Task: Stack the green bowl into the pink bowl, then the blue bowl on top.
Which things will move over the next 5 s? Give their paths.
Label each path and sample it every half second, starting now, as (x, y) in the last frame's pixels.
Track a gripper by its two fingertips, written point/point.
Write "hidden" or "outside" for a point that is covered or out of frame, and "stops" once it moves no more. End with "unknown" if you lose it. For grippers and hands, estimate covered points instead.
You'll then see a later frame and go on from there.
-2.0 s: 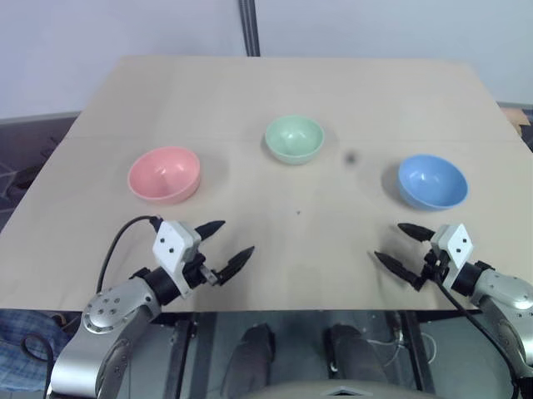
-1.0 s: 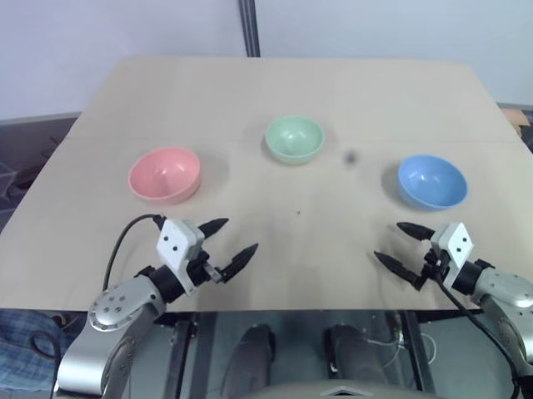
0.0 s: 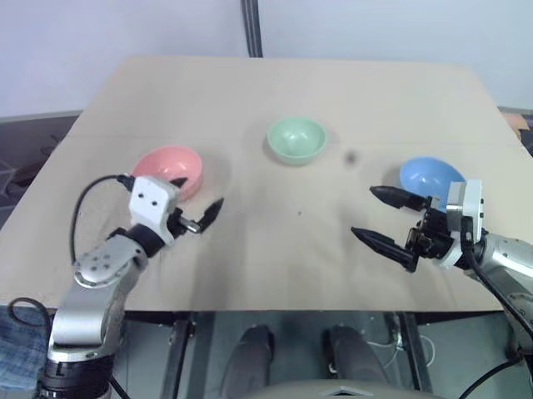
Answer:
pink bowl: (165, 175) (164, 175) (164, 177) (179, 172) (230, 178) (261, 193) (293, 208) (287, 205) stops
left gripper: (187, 178)/(224, 198) (158, 183)/(198, 199) (169, 187)/(200, 200) (192, 181)/(210, 189) (238, 187)/(250, 202) (266, 192)/(272, 221) (293, 197)/(295, 240) (242, 174)/(266, 204) (224, 194)/(248, 222) (215, 198)/(240, 226) (195, 195)/(225, 219)
right gripper: (370, 188)/(351, 228) (370, 185)/(350, 225) (371, 185)/(350, 224) (373, 184)/(350, 221) (373, 183)/(350, 220) (374, 184)/(350, 220) (374, 185)/(350, 220) (376, 186)/(355, 221) (361, 153)/(339, 184) (319, 139)/(299, 173) (296, 139)/(275, 171)

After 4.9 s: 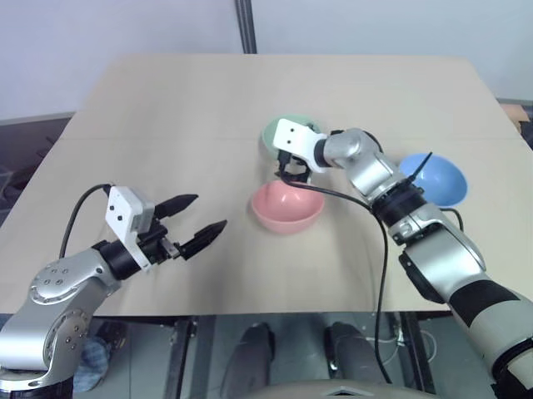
pink bowl: (287, 206) (296, 219) stops
green bowl: (291, 139) (291, 137) (289, 124) (295, 132) (298, 200) (299, 214) stops
blue bowl: (432, 182) (432, 182) (432, 182) (432, 182) (432, 182) (432, 182) (432, 182) (443, 181) (397, 154) (330, 184) (301, 206)
left gripper: (198, 195)/(227, 220) (183, 193)/(217, 215) (187, 190)/(220, 214) (214, 179)/(240, 208) (231, 173)/(251, 205) (240, 174)/(257, 207) (272, 167)/(282, 206) (279, 166)/(286, 206) (272, 164)/(282, 203) (262, 163)/(274, 200) (251, 164)/(267, 198)
right gripper: (298, 137)/(275, 173) (287, 146)/(274, 162) (283, 140)/(274, 151) (289, 162)/(285, 173) (300, 214)/(302, 231) (338, 178)/(334, 204) (405, 168)/(387, 191) (424, 181)/(411, 194) (383, 175)/(372, 185) (321, 196)/(319, 217) (323, 178)/(320, 211)

